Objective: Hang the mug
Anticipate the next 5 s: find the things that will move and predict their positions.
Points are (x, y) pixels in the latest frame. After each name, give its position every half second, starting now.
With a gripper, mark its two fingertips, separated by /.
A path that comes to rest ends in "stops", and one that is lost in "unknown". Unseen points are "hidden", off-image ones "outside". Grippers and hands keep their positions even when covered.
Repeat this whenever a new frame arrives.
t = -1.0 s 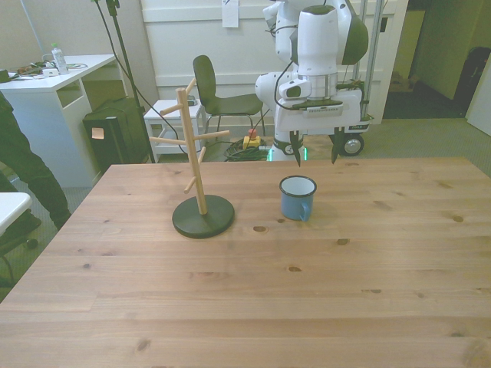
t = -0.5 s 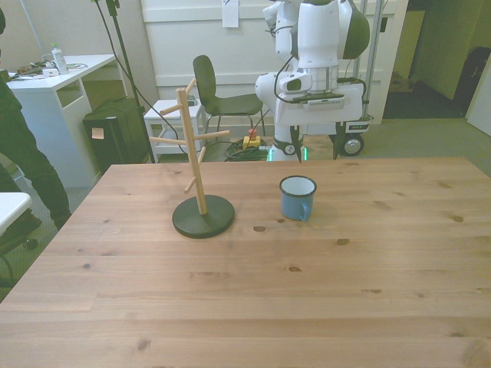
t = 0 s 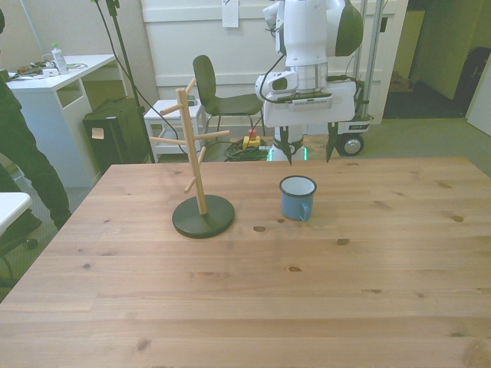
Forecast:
blue mug: (298, 199) (298, 199) (298, 199) (298, 199) (298, 199) (297, 194) (292, 180) (278, 147) (266, 138) (258, 134) (244, 132)
gripper: (292, 164)/(325, 161) (291, 181)/(325, 179) (296, 195)/(329, 194) (297, 197)/(329, 197) (306, 196)/(322, 196) (311, 195)/(316, 195) (310, 186)/(310, 186) (295, 150)/(295, 150) (283, 137)/(283, 137) (275, 133)/(275, 133) (265, 132)/(265, 132)

